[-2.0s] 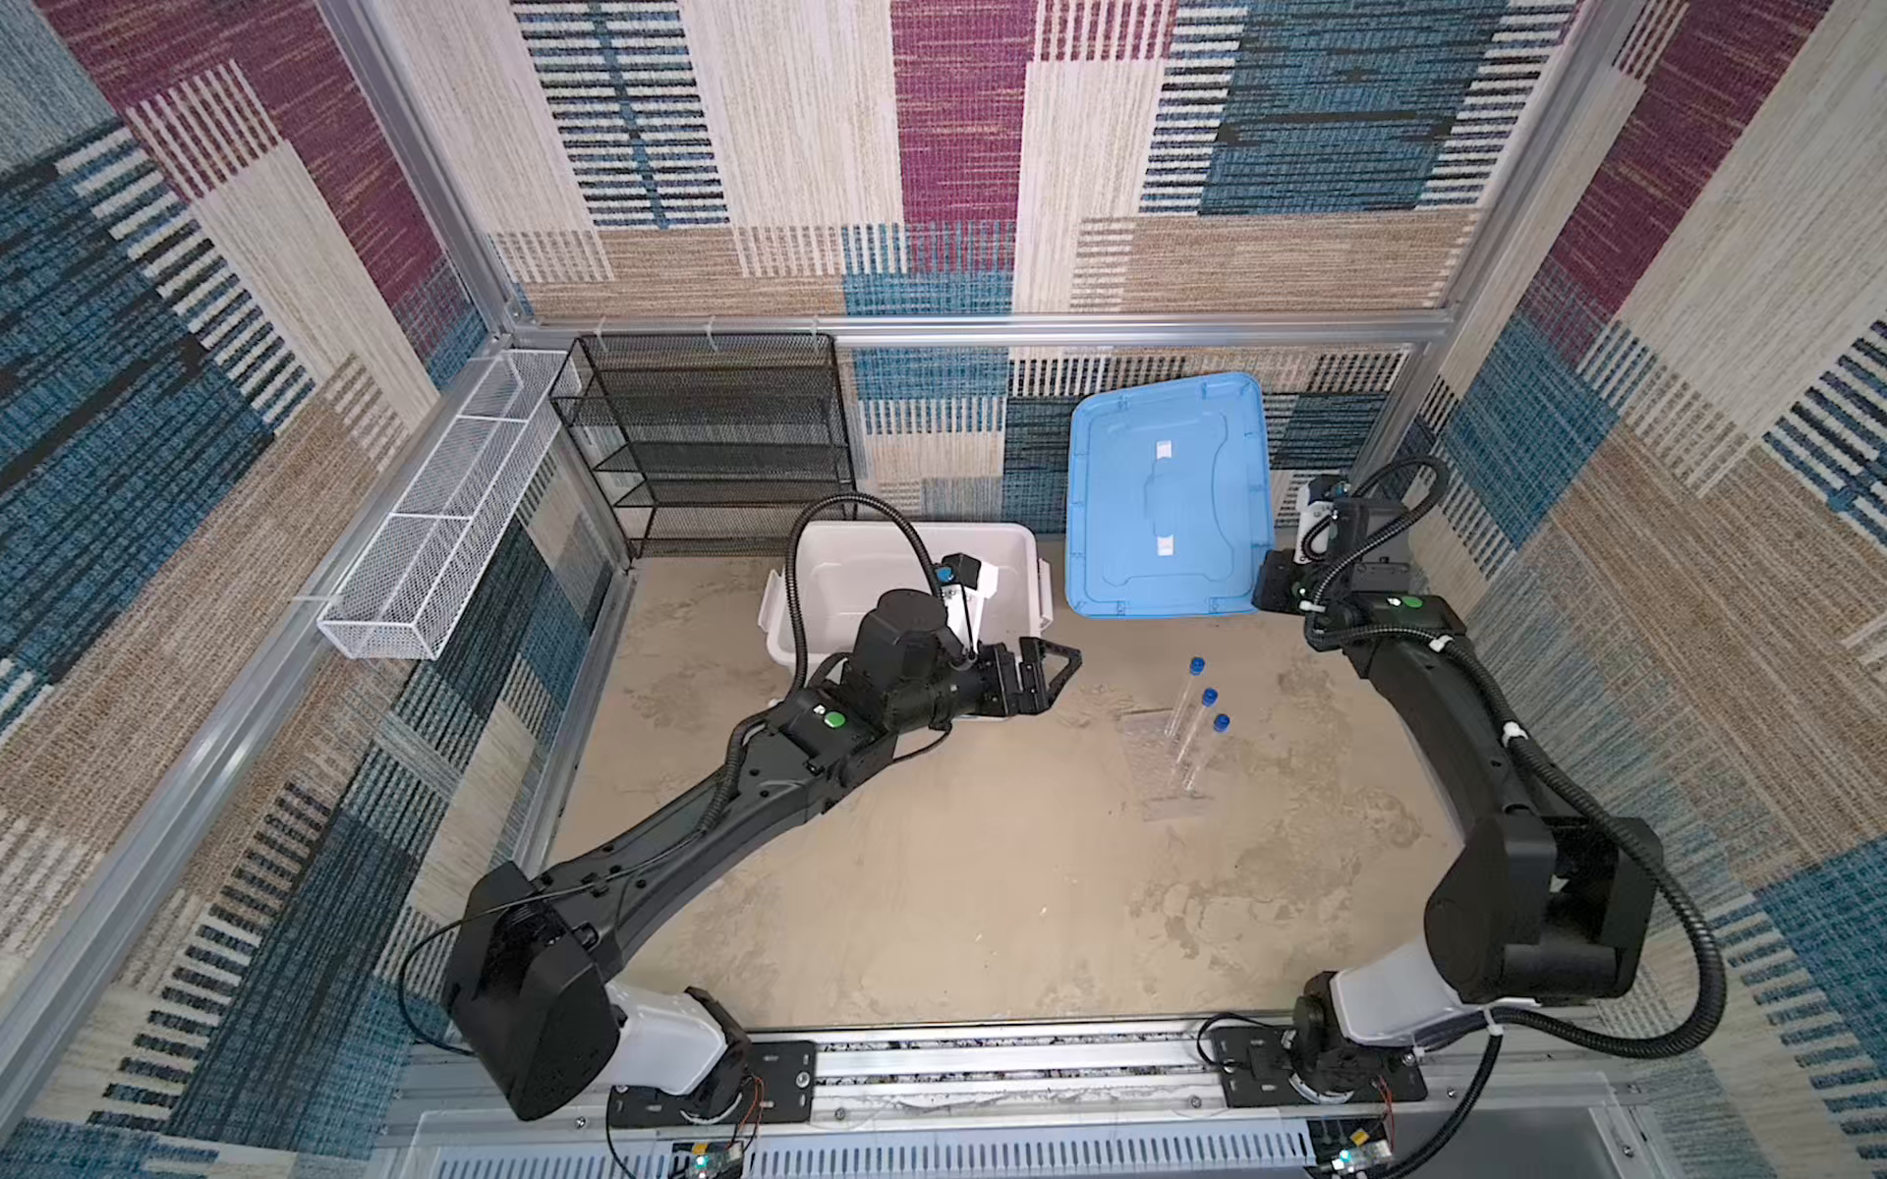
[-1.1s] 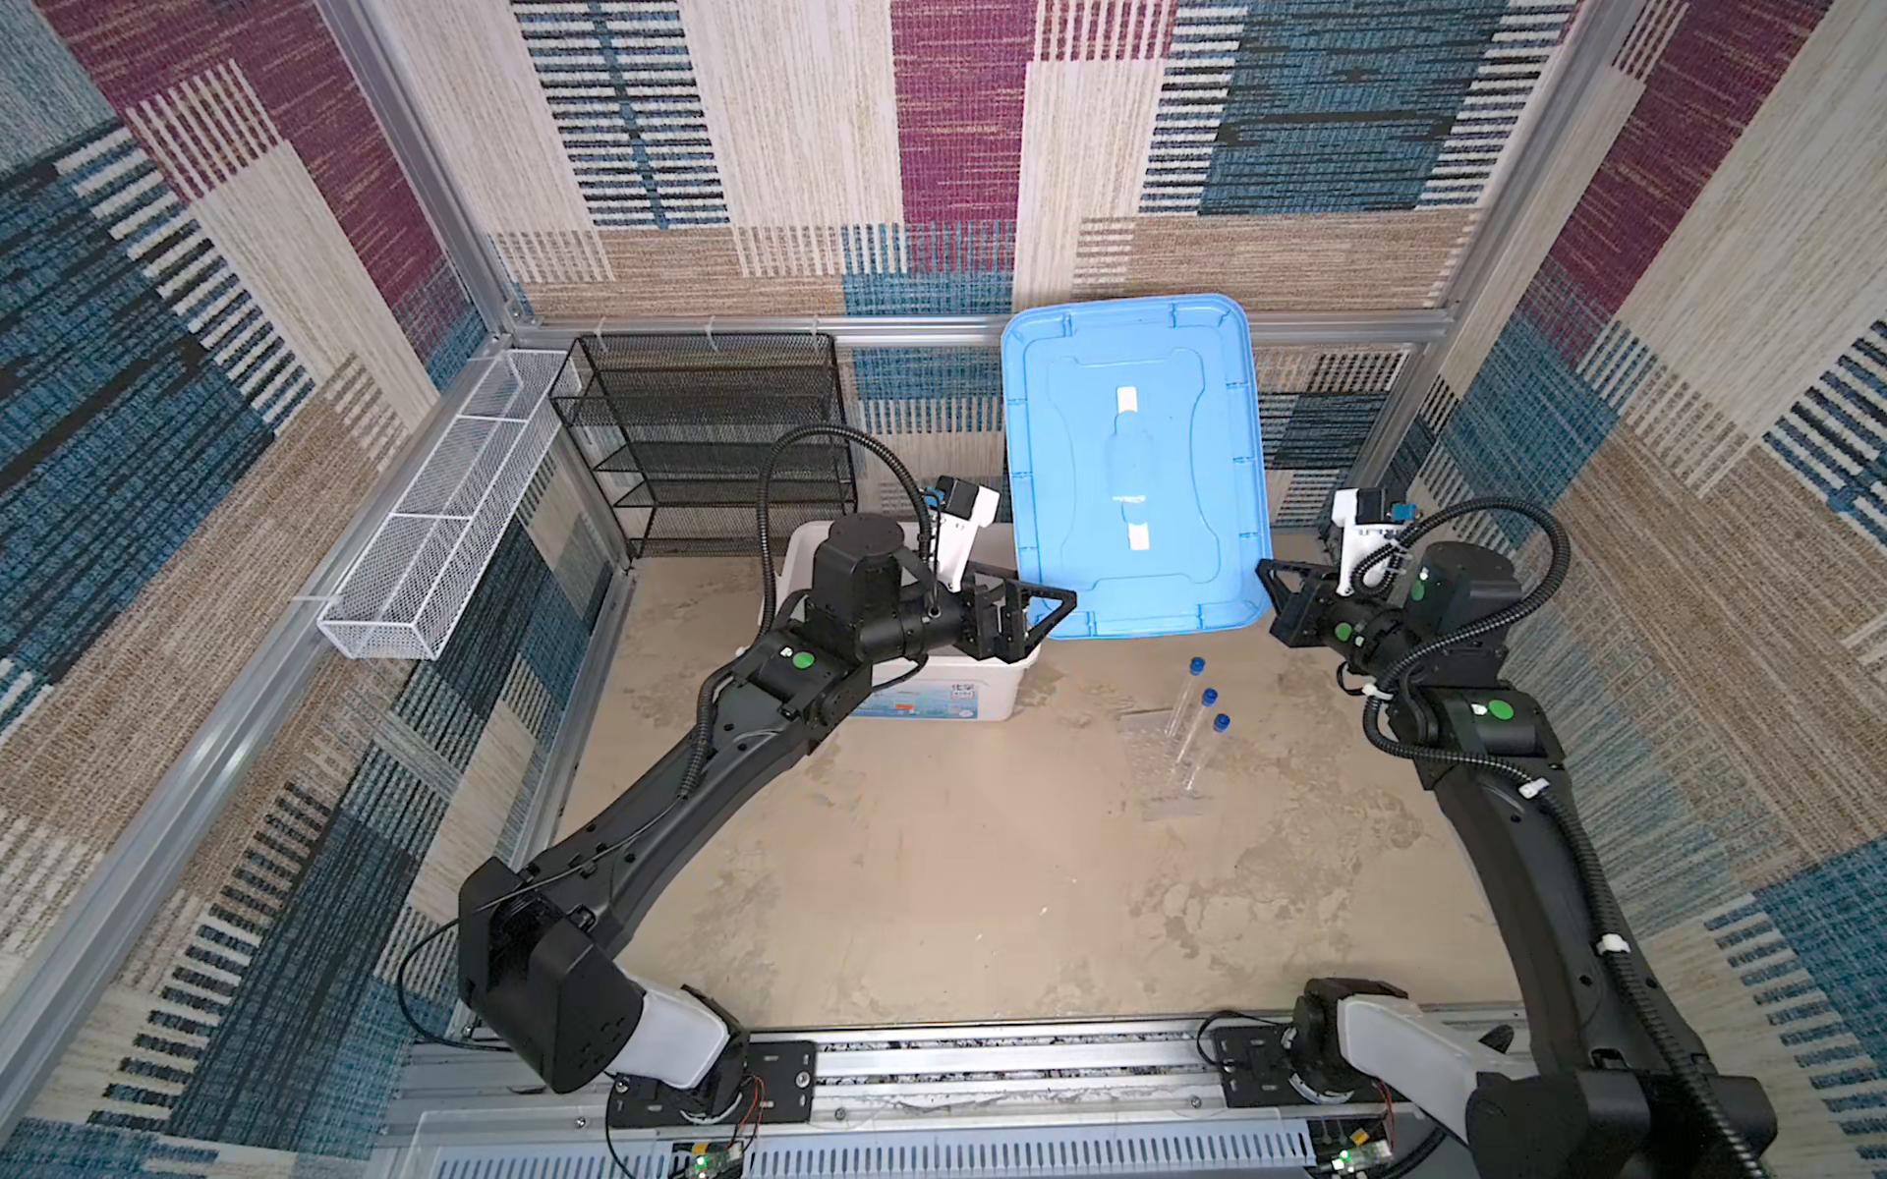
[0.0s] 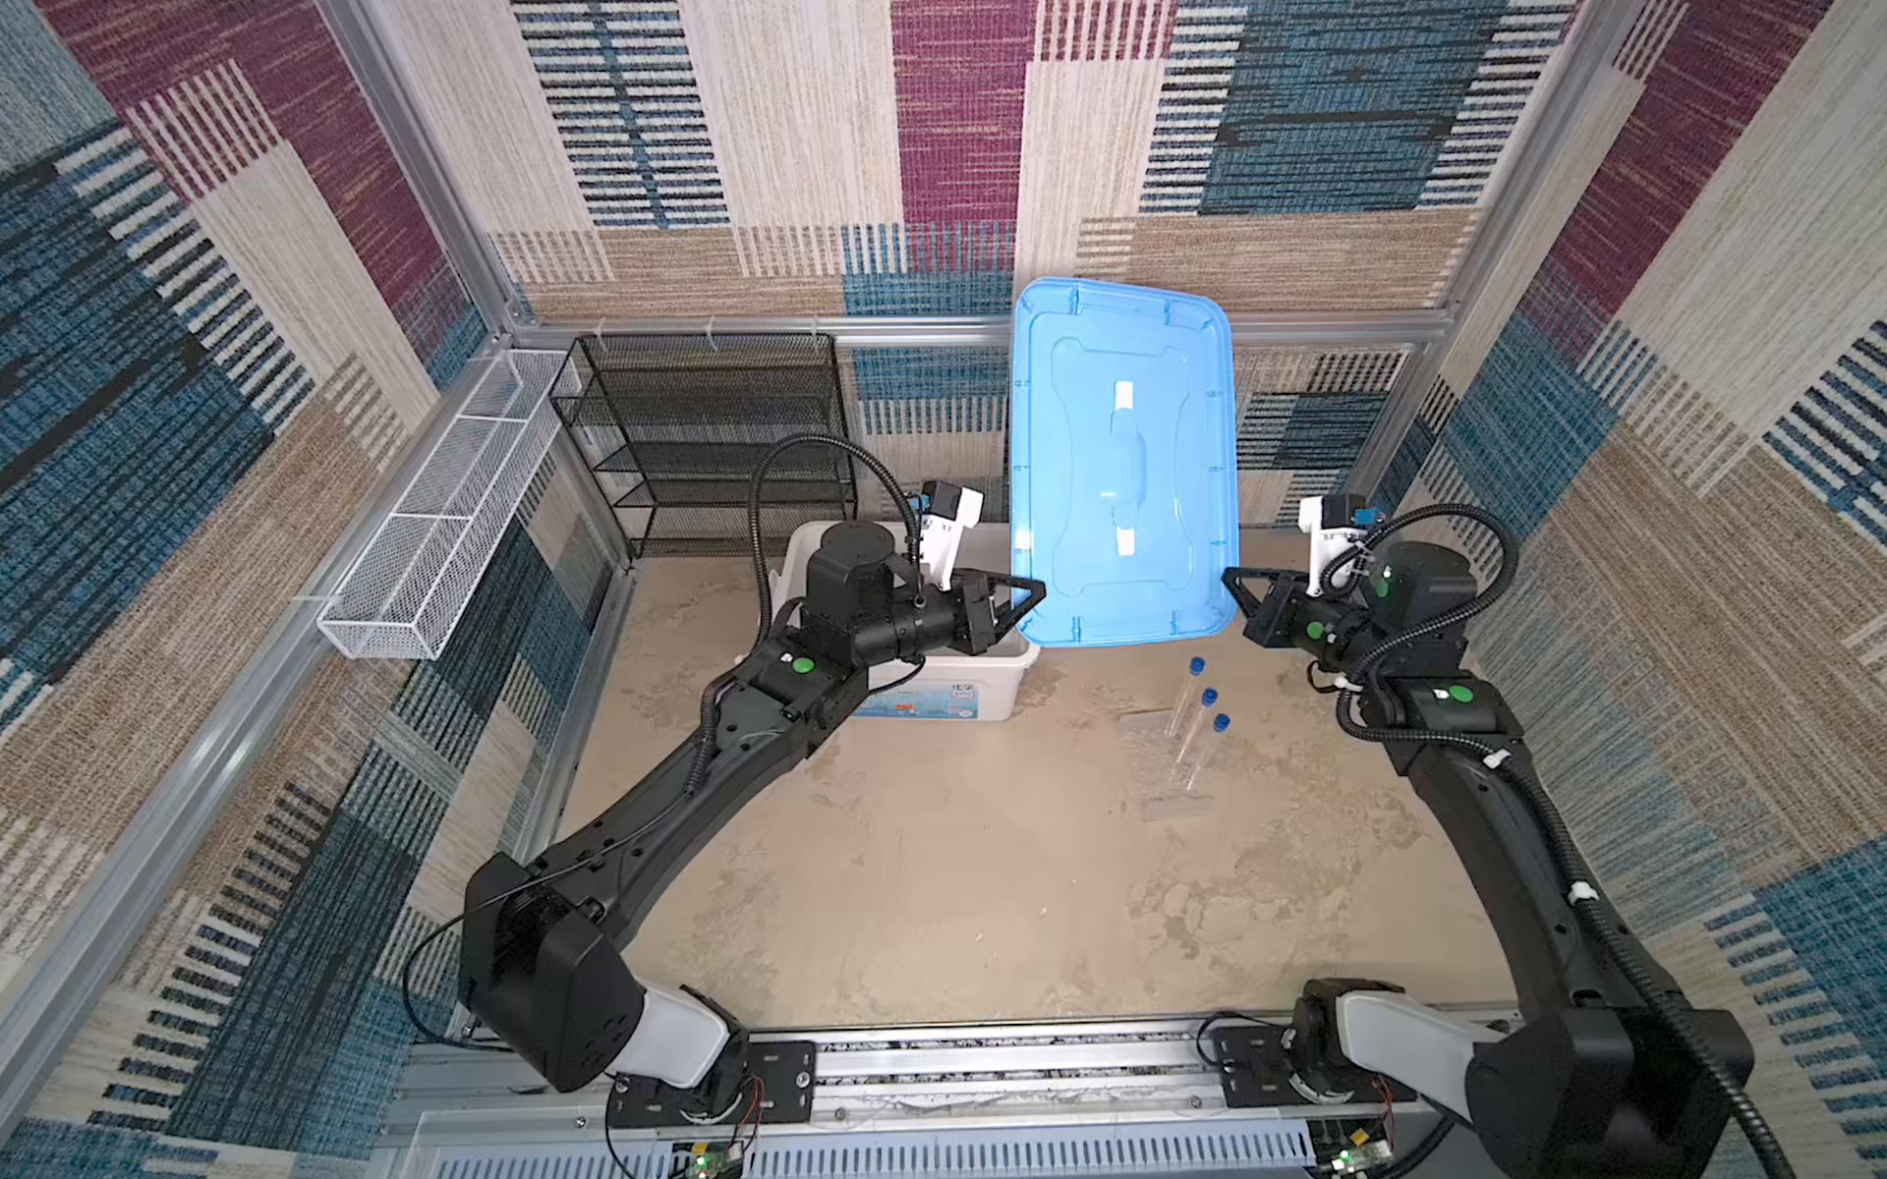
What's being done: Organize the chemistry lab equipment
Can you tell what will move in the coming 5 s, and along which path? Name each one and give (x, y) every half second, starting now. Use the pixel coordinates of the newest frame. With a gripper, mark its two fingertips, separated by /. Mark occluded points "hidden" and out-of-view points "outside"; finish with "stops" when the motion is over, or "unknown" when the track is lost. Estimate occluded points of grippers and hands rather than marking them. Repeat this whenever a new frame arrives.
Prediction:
blue plastic lid: (1123, 463) (1056, 448) (1023, 494) (1004, 535) (972, 584) (923, 618) (923, 613) stops
robot's left gripper: (1036, 589)/(1045, 590) (936, 572)/(945, 575) (852, 597)/(859, 602) (878, 614)/(887, 624) (889, 631)/(906, 652) (893, 660)/(921, 689) (892, 647)/(927, 666) (816, 632)/(860, 637) (806, 618)/(849, 621) stops
robot's right gripper: (1223, 574)/(1226, 574) (1158, 526)/(1206, 535) (1099, 442)/(1138, 456) (1090, 431)/(1129, 451) (1068, 517)/(1106, 540) (1056, 562)/(1088, 584) (1015, 577)/(1051, 590) (991, 569)/(1034, 579) (1016, 595)/(1066, 605) (1011, 626)/(1044, 636) (1010, 607)/(1029, 614)

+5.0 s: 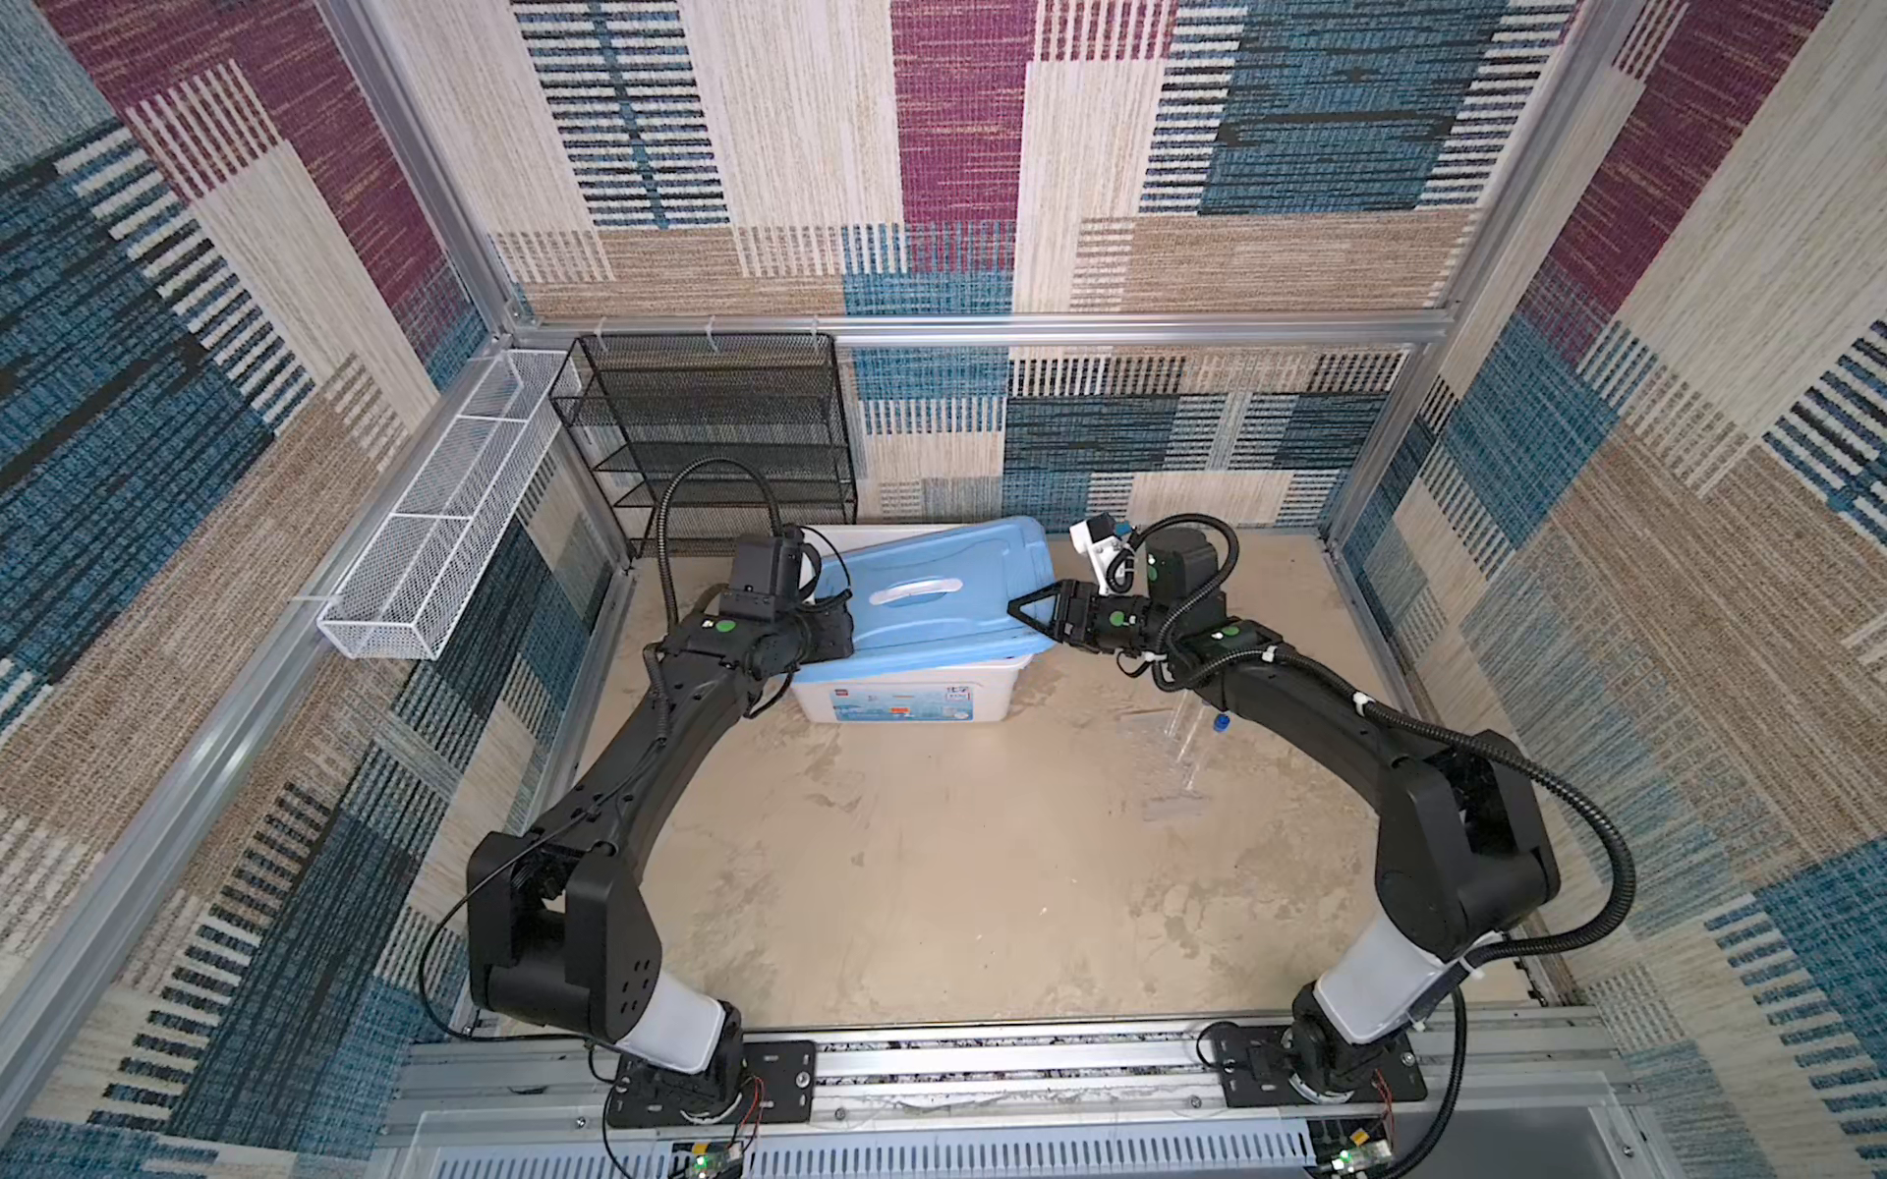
robot's left gripper: (812, 630)/(852, 624) (796, 619)/(840, 611) (771, 662)/(820, 651) (753, 657)/(804, 643) (751, 656)/(800, 641) (762, 656)/(813, 637) (765, 654)/(814, 632) (763, 645)/(810, 621) (766, 650)/(808, 628) (753, 645)/(797, 622) (743, 628)/(790, 602)
robot's right gripper: (1009, 608)/(1030, 616) (1005, 608)/(1026, 617) (1009, 612)/(1043, 622) (997, 603)/(1041, 612) (989, 590)/(1040, 596) (998, 606)/(1048, 601) (997, 597)/(1044, 587) (979, 558)/(1026, 548) (965, 571)/(1016, 566) (956, 533)/(1020, 526) (967, 611)/(1020, 590)

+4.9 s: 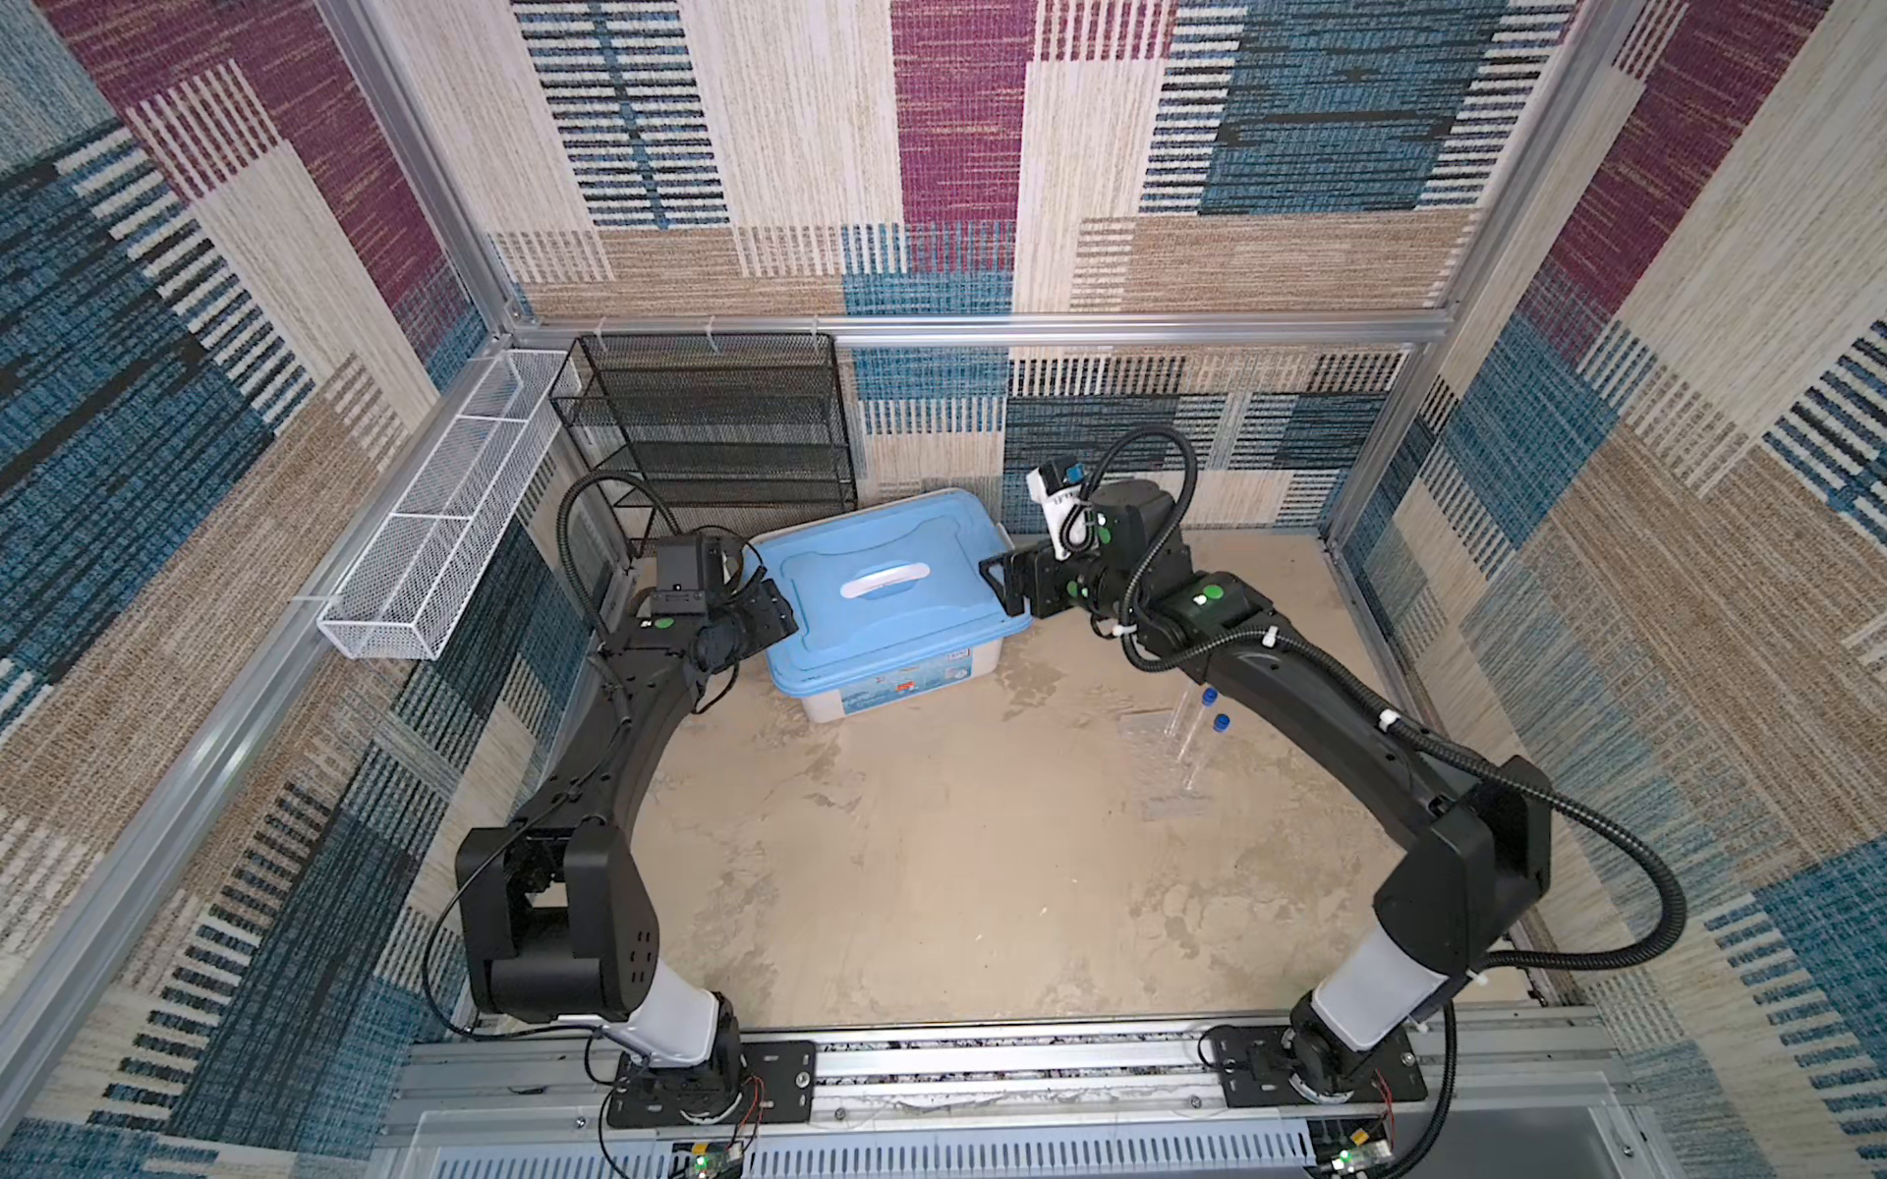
robot's left gripper: (742, 634)/(789, 609) (737, 624)/(781, 597) (730, 650)/(779, 613) (745, 645)/(793, 605) (756, 627)/(797, 596) (773, 616)/(808, 599) (785, 615)/(818, 605) (811, 593)/(840, 586) (818, 594)/(848, 587) (824, 611)/(856, 604) (829, 609)/(858, 602)
robot's right gripper: (981, 568)/(1038, 549) (920, 684)/(962, 661) (904, 647)/(948, 628) (899, 614)/(944, 599) (882, 593)/(925, 578) (907, 571)/(950, 557) (985, 522)/(1044, 517) (990, 555)/(1036, 554) (988, 602)/(1037, 605) (999, 578)/(1047, 589) (1004, 567)/(1053, 580)

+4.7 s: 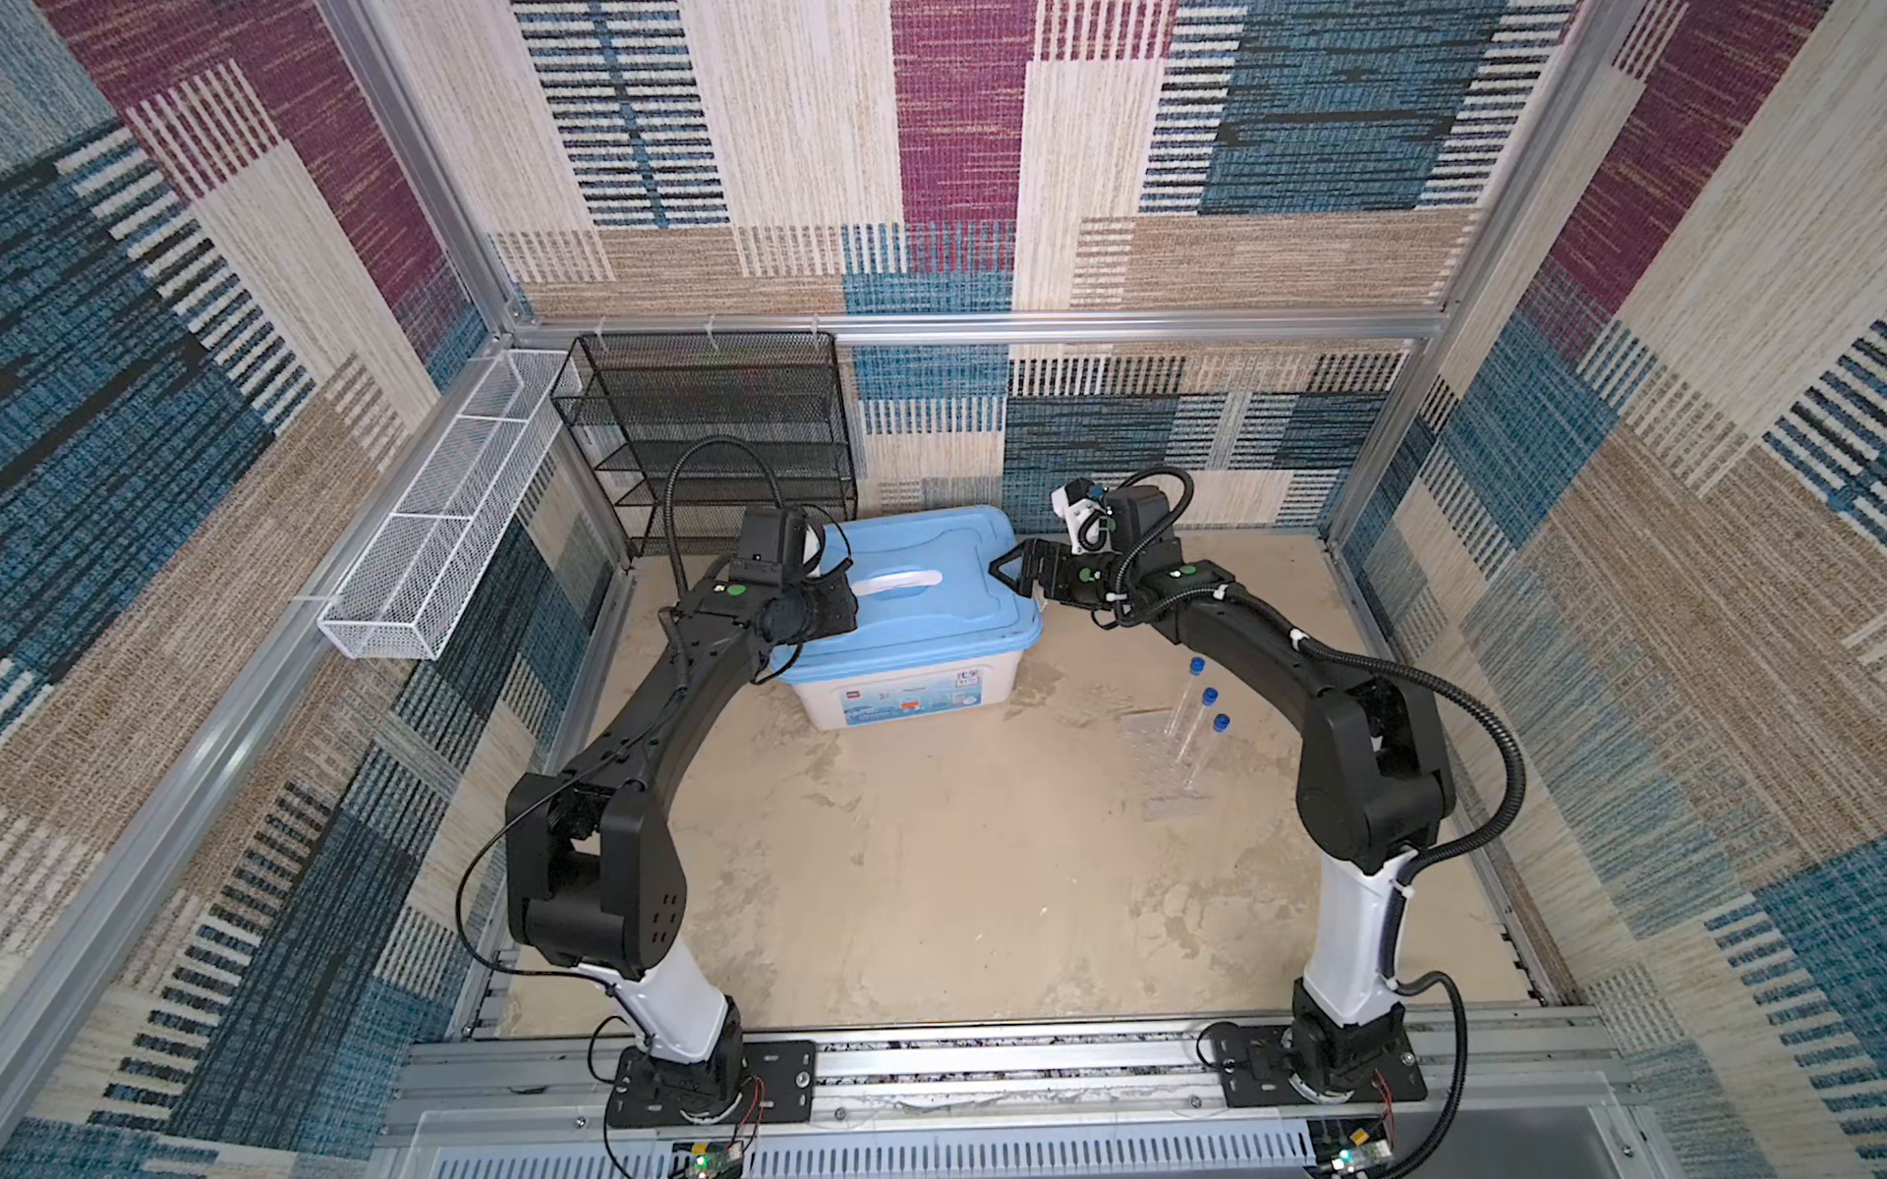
robot's left gripper: (827, 612)/(857, 606) (829, 608)/(857, 602) (834, 608)/(862, 602) (867, 604)/(894, 599) (871, 603)/(898, 598) (891, 602)/(917, 599) (901, 596)/(926, 592) (842, 561)/(900, 550) (715, 703)/(742, 691) (684, 759)/(716, 743) (708, 739)/(750, 730)
robot's right gripper: (992, 567)/(1039, 579) (1007, 564)/(1058, 577) (990, 582)/(1036, 593) (954, 588)/(1004, 588) (991, 569)/(1048, 571) (941, 572)/(990, 569) (956, 563)/(1005, 555) (1120, 519)/(1190, 513) (1249, 594)/(1323, 619) (1272, 655)/(1343, 689) (1256, 683)/(1326, 704)

